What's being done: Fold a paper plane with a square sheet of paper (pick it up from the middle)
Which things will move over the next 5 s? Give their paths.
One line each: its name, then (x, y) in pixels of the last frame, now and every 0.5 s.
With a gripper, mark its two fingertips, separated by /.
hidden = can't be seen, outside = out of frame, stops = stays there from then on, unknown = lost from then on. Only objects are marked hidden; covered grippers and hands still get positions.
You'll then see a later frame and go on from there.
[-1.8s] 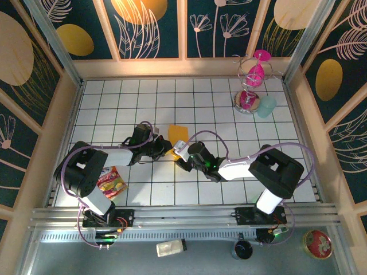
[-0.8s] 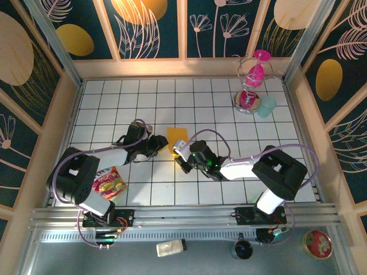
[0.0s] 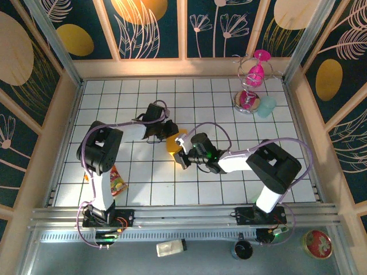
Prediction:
robot's left gripper: (176, 132)/(177, 131) (175, 134)/(176, 134) (175, 134)/(176, 134) (175, 134)/(176, 134) (175, 134)/(176, 134) (175, 134)/(176, 134) (175, 134)/(176, 134) (175, 134)/(176, 134) (169, 128)/(174, 126) (170, 146)/(173, 145) (175, 145)/(176, 144)
robot's right gripper: (173, 155)/(173, 155) (174, 152)/(174, 152) (179, 151)/(179, 151) stops

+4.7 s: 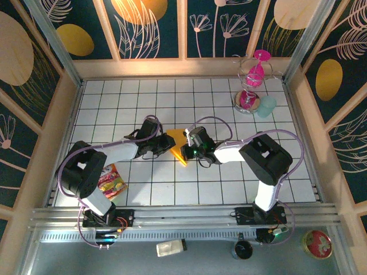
robot's right gripper: (182, 150)/(182, 150) (181, 150)/(182, 150) (181, 150)/(181, 150) (181, 150)/(181, 150) (181, 149)/(183, 149) (181, 144)/(182, 144) (175, 152)/(175, 152) (177, 156)/(177, 156) (178, 157)/(178, 157) (179, 159)/(179, 159) (187, 167)/(187, 167)

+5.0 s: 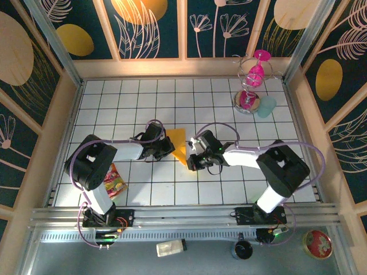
robot's left gripper: (172, 150)/(172, 150) (172, 150)/(172, 150) (176, 147)/(176, 147) (177, 153)/(177, 153) (168, 147)/(168, 147) (156, 142)/(157, 141) (157, 147)/(162, 142) (163, 151)/(167, 147) (165, 147)/(168, 144) (164, 147)/(168, 143) (162, 146)/(165, 142)
robot's right gripper: (187, 166)/(188, 166) (182, 158)/(182, 158) (182, 159)/(182, 159) (182, 159)/(182, 159) (182, 157)/(182, 157) (182, 157)/(182, 157) (175, 142)/(178, 143) (178, 147)/(181, 148) stops

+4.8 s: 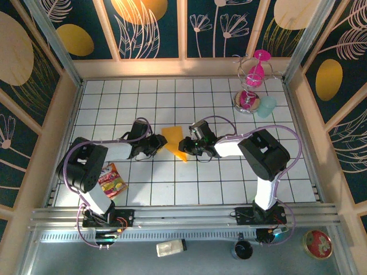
robot's left gripper: (162, 147)/(166, 143) (163, 146)/(167, 142) (163, 147)/(167, 143) (165, 144)/(169, 140) (162, 146)/(166, 142) (163, 145)/(167, 141) (163, 145)/(166, 142) (164, 144)/(167, 141) (167, 145)/(170, 142) (168, 143)/(170, 142) (168, 141)/(168, 141)
robot's right gripper: (179, 147)/(181, 148) (179, 148)/(181, 148) (179, 148)/(181, 148) (180, 148)/(181, 148) (180, 148)/(181, 148) (180, 148)/(181, 148) (180, 148)/(181, 148) (180, 148)/(181, 148) (180, 148)/(181, 148) (179, 147)/(182, 148) (182, 139)/(188, 138)

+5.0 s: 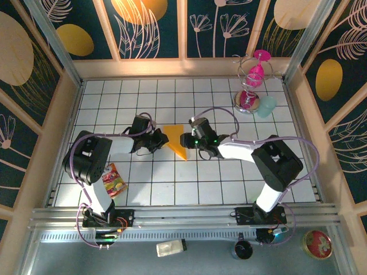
robot's left gripper: (168, 141)/(168, 141) (168, 138)/(168, 138) (168, 138)/(168, 137) (168, 138)/(168, 137) (166, 135)/(169, 132) (155, 134)/(160, 129) (161, 141)/(165, 136) (166, 141)/(171, 136) (166, 143)/(171, 138) stops
robot's right gripper: (182, 139)/(188, 139) (172, 147)/(179, 144) (174, 148)/(180, 146) (175, 147)/(180, 145) (177, 147)/(179, 146) (176, 148)/(177, 147) (176, 150)/(177, 149) (178, 151)/(178, 151) stops

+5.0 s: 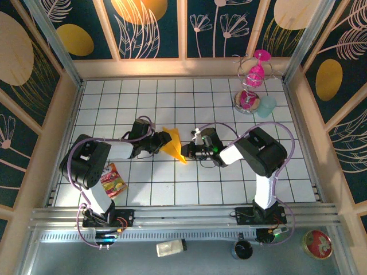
robot's left gripper: (166, 145)/(171, 140) (165, 141)/(172, 136) (164, 142)/(172, 137) (164, 142)/(173, 138) (164, 142)/(173, 137) (166, 134)/(174, 130) (177, 135)/(180, 132) (178, 139)/(180, 137) stops
robot's right gripper: (179, 152)/(179, 152) (179, 151)/(179, 152) (178, 151)/(179, 152) (177, 150)/(179, 151) (180, 150)/(180, 150) (180, 150)/(180, 150) (179, 150)/(180, 150) (179, 150)/(180, 150) (181, 147)/(183, 148) (183, 145)/(184, 146) (179, 151)/(180, 151)

